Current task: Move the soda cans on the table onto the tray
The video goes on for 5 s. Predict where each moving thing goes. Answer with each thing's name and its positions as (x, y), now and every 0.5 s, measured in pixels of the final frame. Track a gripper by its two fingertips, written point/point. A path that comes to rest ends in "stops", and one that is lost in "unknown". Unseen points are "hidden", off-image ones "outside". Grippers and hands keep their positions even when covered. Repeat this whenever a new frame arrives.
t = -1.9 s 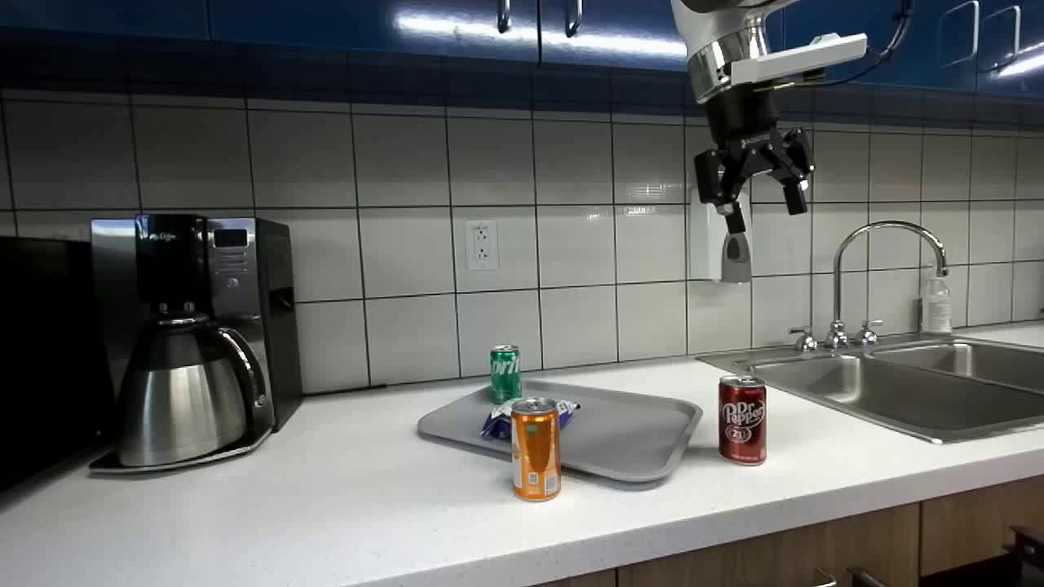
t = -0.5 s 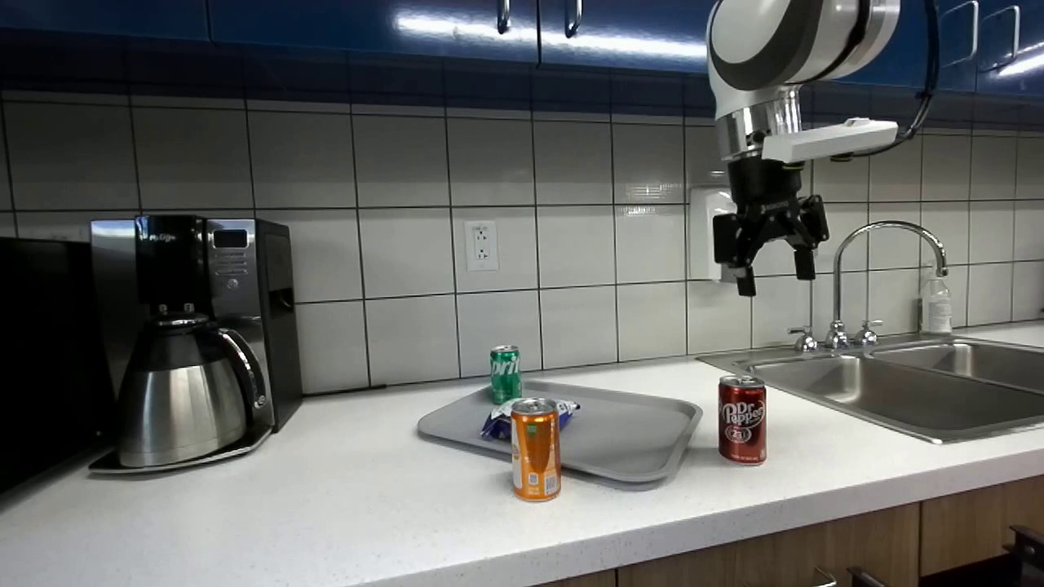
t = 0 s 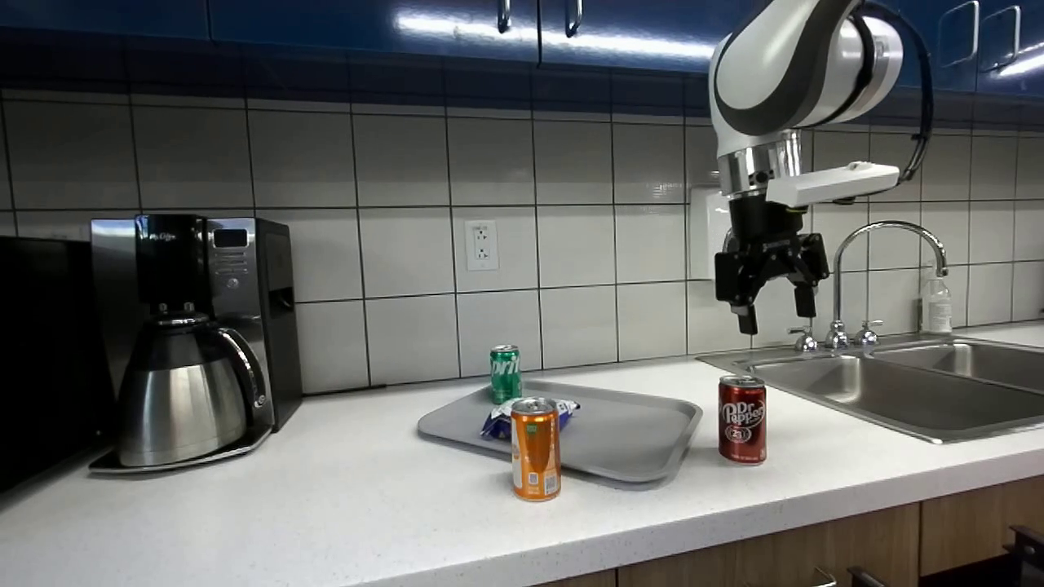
red Dr Pepper can: (742, 421) (742, 421) (742, 421) (742, 420) (741, 419) (738, 418) (718, 398) (692, 383) (666, 383) (654, 385) (652, 386)
gripper: (802, 316)/(753, 332) (800, 358)/(753, 377) (795, 383)/(751, 405) (779, 398)/(737, 421) (762, 411)/(727, 430) (754, 411)/(726, 427) (735, 395)/(706, 409) (708, 379)/(679, 391) (680, 381)/(653, 393) (668, 383)/(641, 395) (670, 375)/(631, 391)

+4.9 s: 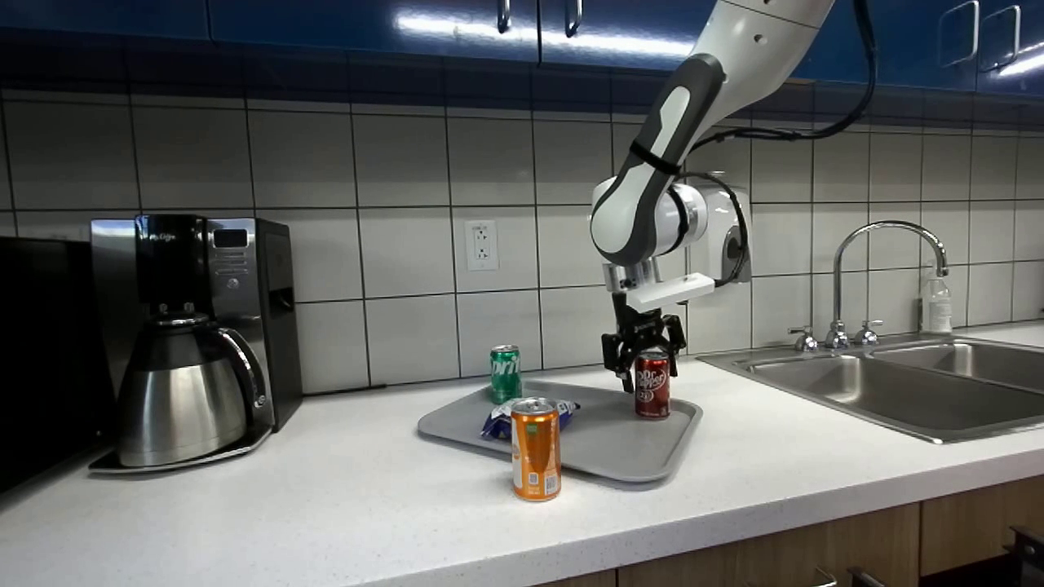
gripper: (670, 376)/(633, 391) (665, 369)/(626, 384) (653, 339)/(614, 353) (649, 321)/(609, 335) (632, 317)/(588, 332) (623, 318)/(577, 336) (633, 309)/(591, 326) (634, 319)/(595, 328) (618, 326)/(582, 331) (600, 329)/(569, 334) (582, 338)/(556, 345)

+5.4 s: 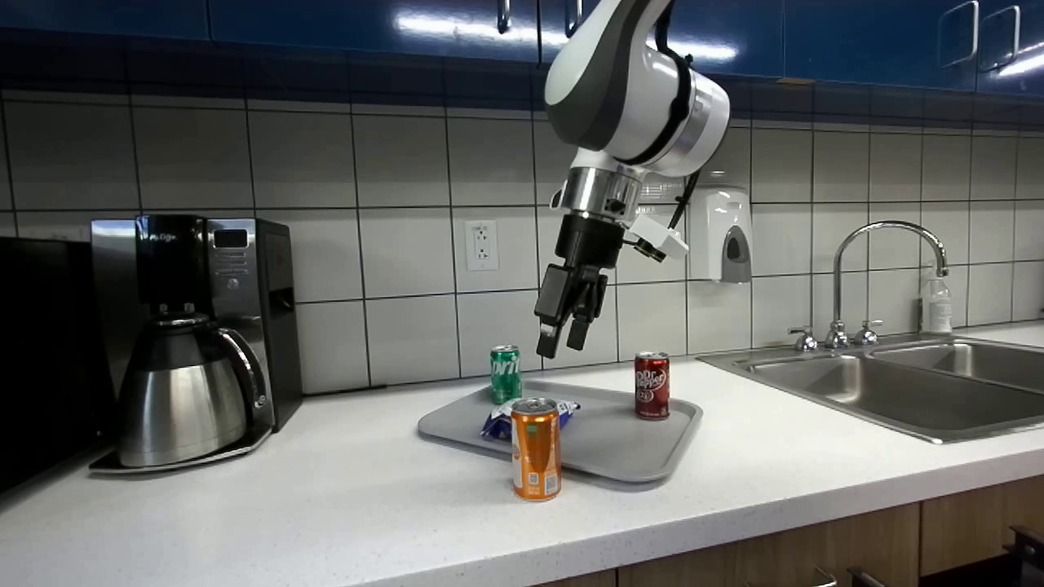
orange soda can: (537, 450) (537, 450) (537, 450) (537, 450) (537, 450) (537, 450) (536, 450) (533, 450) (529, 445) (524, 426) (519, 400)
gripper: (573, 347)/(550, 355) (565, 361)/(545, 372) (565, 386)/(552, 405) (563, 398)/(555, 424) (557, 406)/(552, 435) (552, 412)/(546, 443) (544, 423)/(539, 448) (542, 426)/(537, 447) (539, 419)/(533, 439) (535, 405)/(526, 423) (528, 377)/(516, 393)

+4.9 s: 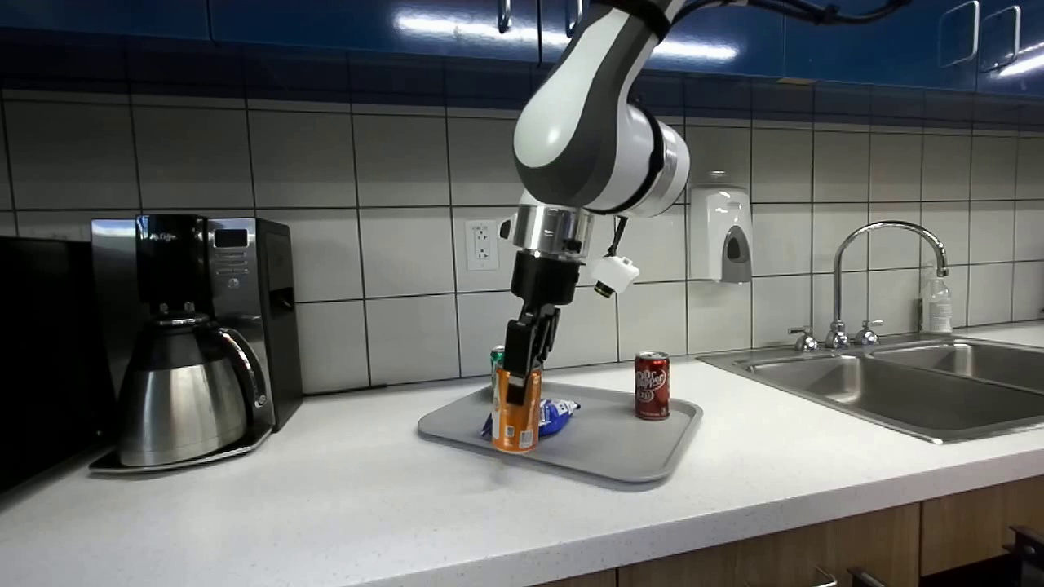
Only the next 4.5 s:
orange soda can: (517, 406) (523, 385) (544, 386) (563, 391) (579, 393) (586, 393) (590, 413) stops
gripper: (529, 385)/(518, 401) (534, 364)/(521, 378) (555, 366)/(543, 380) (574, 372)/(563, 388) (590, 374)/(579, 390) (596, 374)/(585, 390) (600, 376)/(588, 392) (603, 366)/(585, 390) (597, 352)/(575, 374) (603, 333)/(580, 355)

